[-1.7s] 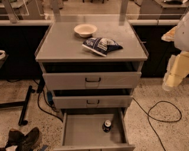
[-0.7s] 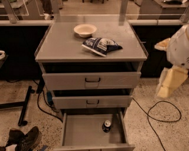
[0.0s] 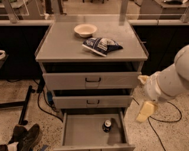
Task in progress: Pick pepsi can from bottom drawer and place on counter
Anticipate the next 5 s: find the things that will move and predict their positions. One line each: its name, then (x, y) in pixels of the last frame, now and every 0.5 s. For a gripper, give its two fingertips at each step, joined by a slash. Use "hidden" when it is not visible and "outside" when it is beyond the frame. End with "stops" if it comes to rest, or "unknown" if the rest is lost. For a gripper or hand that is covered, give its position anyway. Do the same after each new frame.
robot gripper with yellow fingers: (138, 121)/(138, 77) (123, 128)/(127, 91) (112, 129)/(119, 97) (104, 126)/(113, 100) (101, 127)/(110, 103) (103, 132)/(110, 108) (104, 136)/(109, 113) (103, 138)/(108, 116) (101, 137)/(107, 117) (101, 134)/(106, 120) (101, 131)/(104, 122)

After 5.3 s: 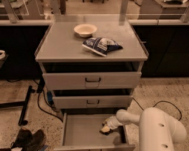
blue Pepsi can: (106, 129) (106, 129) (106, 129) (110, 125) (111, 121) (110, 126) (108, 150) hidden hidden (114, 127) (122, 94)
robot gripper with yellow fingers: (101, 130)/(104, 123) (101, 130)/(104, 123) (102, 130)/(104, 123) (105, 127)/(108, 119) (105, 123)/(109, 114) (102, 128)/(107, 118) (97, 150)/(103, 139) (93, 150)/(100, 147) (93, 150)/(100, 142) (100, 128)/(107, 114) (106, 95)/(115, 81)

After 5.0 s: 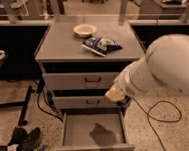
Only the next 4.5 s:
blue Pepsi can: (122, 94) (125, 68) (126, 50) (124, 48) (122, 40) (123, 41) (123, 42) (131, 40) (135, 35) (132, 36)
robot gripper with yellow fingers: (106, 95)/(115, 81) (108, 67)/(118, 56) (109, 47)/(119, 37) (108, 45)/(118, 35) (107, 38)/(116, 29) (110, 39)/(118, 30) (114, 40)/(121, 31) (121, 37)/(128, 29) (125, 32)/(132, 24) (122, 32)/(130, 25)

